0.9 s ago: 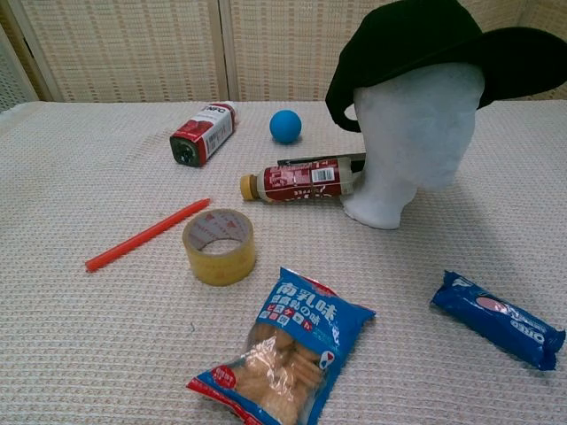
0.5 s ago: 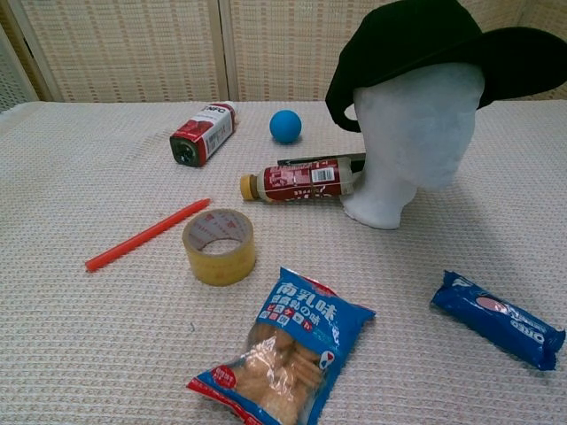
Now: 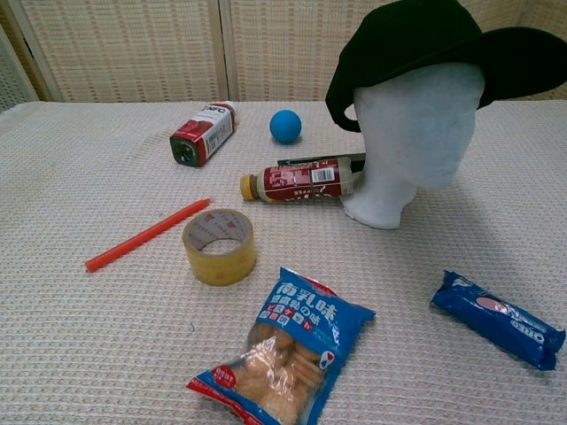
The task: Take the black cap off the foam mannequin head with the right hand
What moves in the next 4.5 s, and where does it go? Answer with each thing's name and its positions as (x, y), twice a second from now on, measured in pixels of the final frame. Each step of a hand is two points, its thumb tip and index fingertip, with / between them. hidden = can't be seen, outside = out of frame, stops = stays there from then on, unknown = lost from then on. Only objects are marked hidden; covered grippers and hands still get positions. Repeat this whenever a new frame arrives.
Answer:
black baseball cap: (436, 54) (436, 54) (436, 54) (434, 46) (445, 11) (509, 0) (542, 91) (519, 128) (512, 143) (507, 155)
black-gloved right hand: outside outside (524, 84)/(530, 29) (516, 74)/(507, 25) (537, 23)/(523, 0) outside outside (508, 165)/(534, 89) outside outside

